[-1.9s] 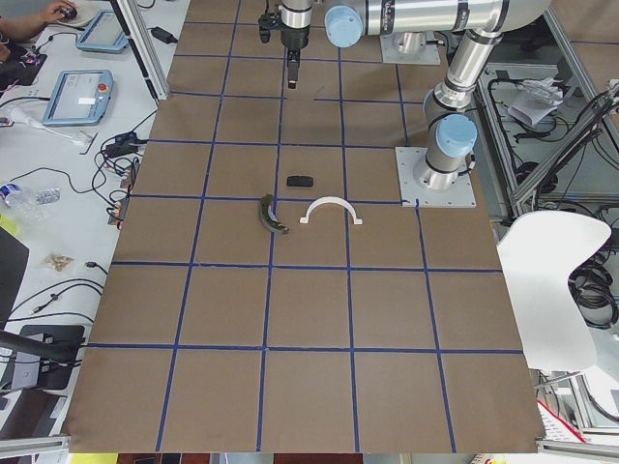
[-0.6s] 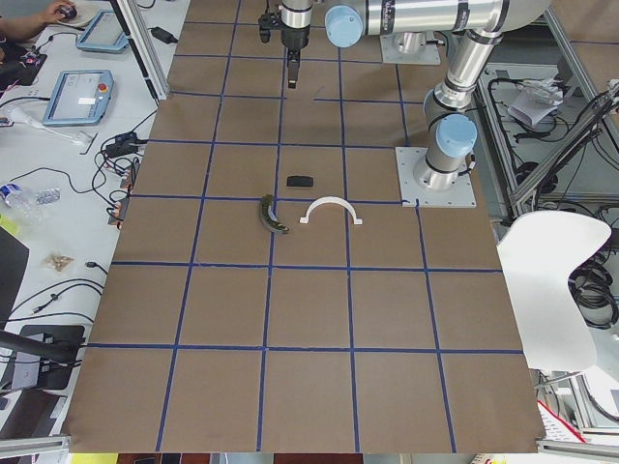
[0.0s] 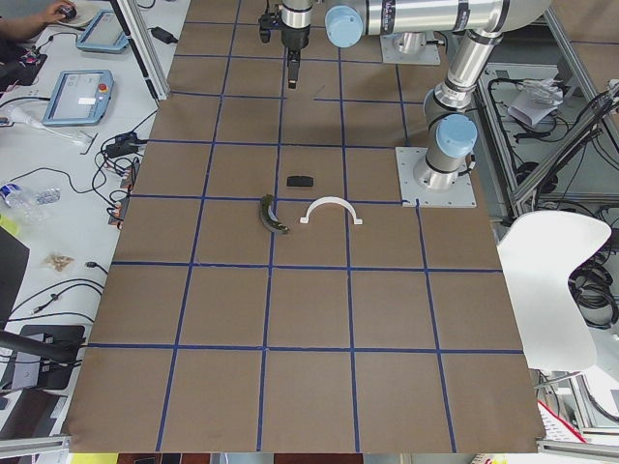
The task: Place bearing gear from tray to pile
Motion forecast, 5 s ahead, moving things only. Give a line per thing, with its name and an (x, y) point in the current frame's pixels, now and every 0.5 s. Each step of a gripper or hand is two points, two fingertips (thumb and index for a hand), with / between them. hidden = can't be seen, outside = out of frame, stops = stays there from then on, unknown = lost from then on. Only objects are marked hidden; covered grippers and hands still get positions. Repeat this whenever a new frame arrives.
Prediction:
small black bearing gear: hidden hidden hidden (276, 43) (281, 59) (286, 75) (292, 87) (298, 97) (304, 107) stops
robot's right gripper: outside outside (273, 4)/(273, 0) (278, 50)/(279, 46) (291, 79)/(292, 76) (295, 86)/(297, 82) (296, 89)/(297, 85) (300, 98)/(301, 94) (302, 102)/(304, 95) (289, 78)/(293, 65) (286, 29)/(287, 15)

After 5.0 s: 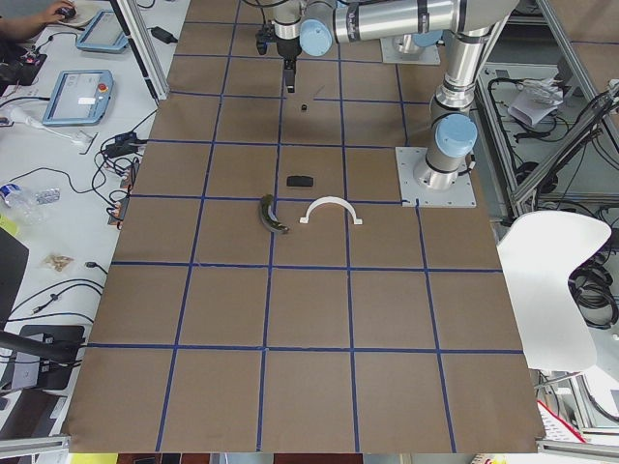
small black bearing gear: (304, 107) (304, 107) (304, 107) (304, 107) (304, 107) (304, 107) (304, 106) (302, 105) (295, 104) (284, 103) (283, 129)
robot's left gripper: (292, 93)/(293, 74) (298, 98)/(297, 82) (303, 107)/(302, 92) (303, 111)/(303, 95) (302, 112)/(302, 97) (302, 109)/(302, 103) (302, 108)/(302, 104) (301, 107)/(301, 104) (293, 102)/(293, 99) (278, 109)/(278, 107) (267, 141)/(269, 138)
robot's right gripper: (286, 32)/(287, 18) outside outside outside outside outside outside outside outside outside outside

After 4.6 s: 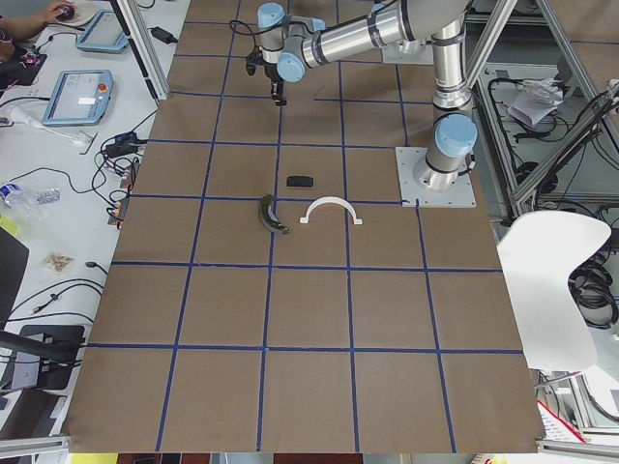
small black bearing gear: (282, 102) (283, 132) (284, 161) (284, 190) (285, 194) stops
robot's left gripper: (276, 112)/(277, 109) (267, 144)/(269, 142) (276, 178)/(279, 175) (282, 193)/(285, 190) (282, 195)/(284, 191) (274, 197)/(286, 180) (263, 162)/(273, 142) (269, 104)/(274, 84) (294, 75)/(294, 57) (301, 82)/(301, 64) (295, 79)/(295, 60)
robot's right gripper: outside outside outside outside outside outside outside (277, 20)/(276, 16) (287, 50)/(287, 47) (295, 66)/(295, 63) (302, 74)/(303, 70)

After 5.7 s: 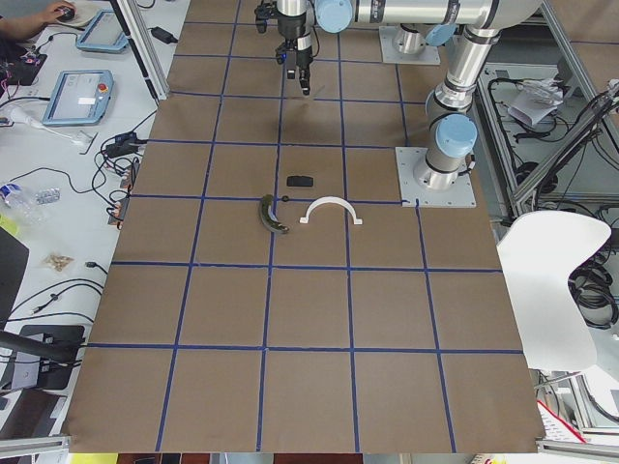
small black bearing gear: (307, 93) (307, 99) (307, 103) (307, 103) (307, 103) (307, 103) (307, 103) (305, 102) (304, 100) (302, 98) (301, 117)
robot's left gripper: (292, 79)/(292, 60) (292, 80)/(292, 61) (290, 84)/(291, 65) (302, 90)/(303, 72) (308, 99)/(308, 83) (310, 105)/(311, 89) (309, 108)/(310, 93) (307, 109)/(308, 95) (307, 106)/(307, 102) (303, 100)/(304, 95) (301, 103)/(302, 99)
robot's right gripper: (309, 92)/(309, 89) (301, 91)/(301, 81) (293, 39)/(290, 25) outside outside outside outside outside stops

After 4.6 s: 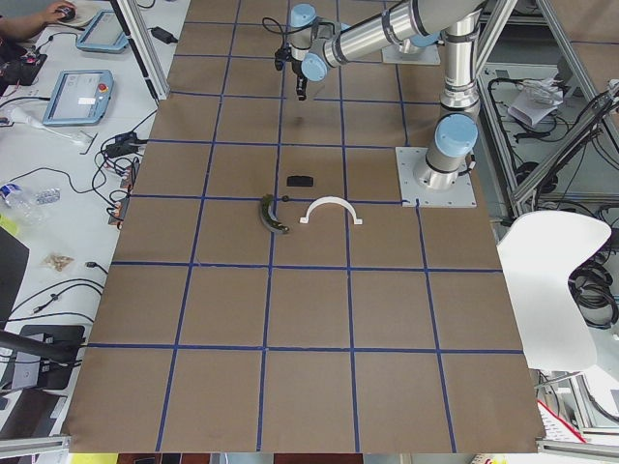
small black bearing gear: (302, 98) (301, 119) (301, 141) (299, 164) (295, 186) (297, 191) (300, 194) stops
human hand: (65, 14)/(74, 7) (64, 14)/(74, 7) (63, 14)/(74, 7) (61, 14)/(72, 6) (58, 13)/(66, 5) (57, 11)/(66, 4) (55, 9)/(66, 4) (54, 8)/(66, 5) (54, 9)/(67, 6) (52, 8)/(62, 5) (50, 8)/(57, 3)
robot's left gripper: (303, 99)/(304, 95) (301, 105)/(302, 101) (304, 135)/(305, 131) (298, 173)/(300, 168) (295, 190)/(298, 185) (300, 198)/(303, 192) (301, 197)/(304, 192) (294, 199)/(303, 182) (273, 173)/(285, 151) (270, 115)/(276, 94) (294, 69)/(295, 50)

